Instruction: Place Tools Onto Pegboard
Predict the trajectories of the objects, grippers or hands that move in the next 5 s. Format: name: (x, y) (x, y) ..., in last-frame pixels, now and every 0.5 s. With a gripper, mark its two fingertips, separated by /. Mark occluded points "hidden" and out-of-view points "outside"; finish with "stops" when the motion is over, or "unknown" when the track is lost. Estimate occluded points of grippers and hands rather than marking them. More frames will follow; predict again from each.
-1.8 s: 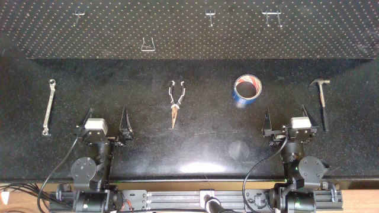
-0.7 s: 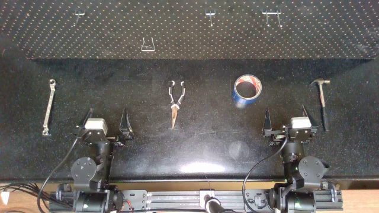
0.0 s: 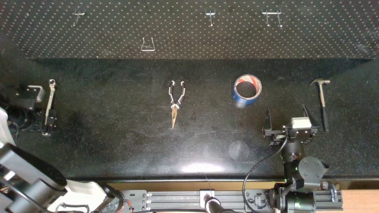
silver wrench: (49, 107) (49, 107) (50, 106) (67, 82) (81, 58) (84, 50) (89, 37) (90, 34) stops
robot's left gripper: (27, 122)/(57, 122) (38, 115)/(65, 115) (49, 114)/(50, 114) (67, 102)/(68, 102) (87, 68)/(88, 68) (88, 57)/(89, 56) (78, 45)/(96, 43) (94, 133)/(121, 119) (165, 89)/(192, 87) (161, 92)/(188, 91) (163, 94)/(190, 93)

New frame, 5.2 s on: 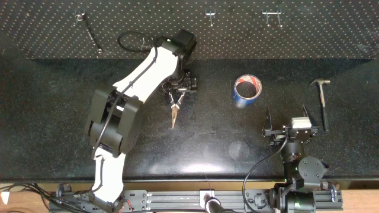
needle-nose pliers: (176, 103) (176, 103) (175, 104) (139, 54) (125, 38) (136, 40) (137, 41) (141, 43) (144, 43) (147, 43) (147, 43)
robot's left gripper: (165, 92)/(191, 91) (168, 93)/(188, 92) (173, 92)/(181, 91) (122, 35)/(136, 32) (108, 28)/(124, 24) (123, 25)/(138, 22) (127, 29)/(141, 25) (126, 35)/(150, 28) (81, 102)/(114, 98) (96, 109)/(125, 107) (96, 109)/(125, 107)

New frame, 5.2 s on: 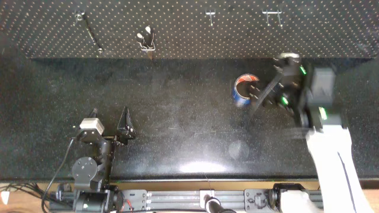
blue tape roll: (246, 90) (246, 90) (242, 80) (231, 43) (213, 28) (205, 23) (208, 24) stops
claw hammer: (323, 102) (323, 102) (323, 102) (323, 102) (323, 102) (323, 102) (323, 102) (323, 102) (323, 102) (322, 102) (313, 91)
robot's right gripper: (243, 79)/(268, 78) (220, 85)/(243, 86) (229, 78)/(230, 78) (208, 40)/(209, 40) (190, 17)/(191, 17) (189, 16)/(191, 16) (188, 35)/(193, 37) (316, 114)/(341, 129) (310, 117)/(334, 114) (323, 116)/(328, 116) (320, 93)/(321, 93)

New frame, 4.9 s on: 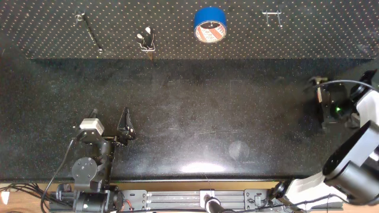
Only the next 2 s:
claw hammer: (321, 101) (282, 54) (274, 31) (270, 30) (270, 30)
robot's right gripper: (321, 113)/(322, 113) (274, 69)/(275, 69) (263, 50)/(264, 50) (252, 43)/(276, 39) (261, 117)/(292, 109)

